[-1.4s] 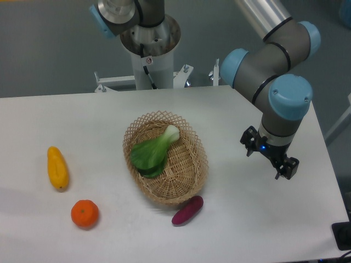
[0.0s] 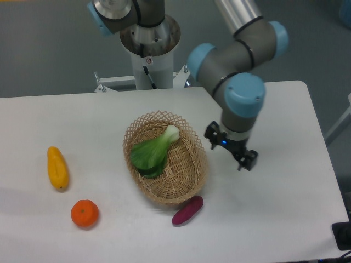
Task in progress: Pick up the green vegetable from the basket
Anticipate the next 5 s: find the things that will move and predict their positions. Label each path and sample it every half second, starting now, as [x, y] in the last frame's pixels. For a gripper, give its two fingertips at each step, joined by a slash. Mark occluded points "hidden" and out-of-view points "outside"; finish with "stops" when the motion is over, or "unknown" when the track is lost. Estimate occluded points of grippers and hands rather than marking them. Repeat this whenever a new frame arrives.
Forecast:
green bok choy: [154, 152] [154, 152] [154, 152] [154, 152] [154, 152] [154, 152] [154, 151] [181, 159] [207, 167] [227, 172] [245, 177]
gripper: [241, 168]/[216, 149] [209, 161]/[188, 141] [187, 153]/[168, 132] [174, 148]/[156, 129] [173, 149]/[154, 129] [167, 147]/[160, 140] [166, 141]/[166, 141] [177, 143]/[177, 143] [211, 153]/[211, 153] [248, 162]/[247, 161] [267, 168]/[265, 167]

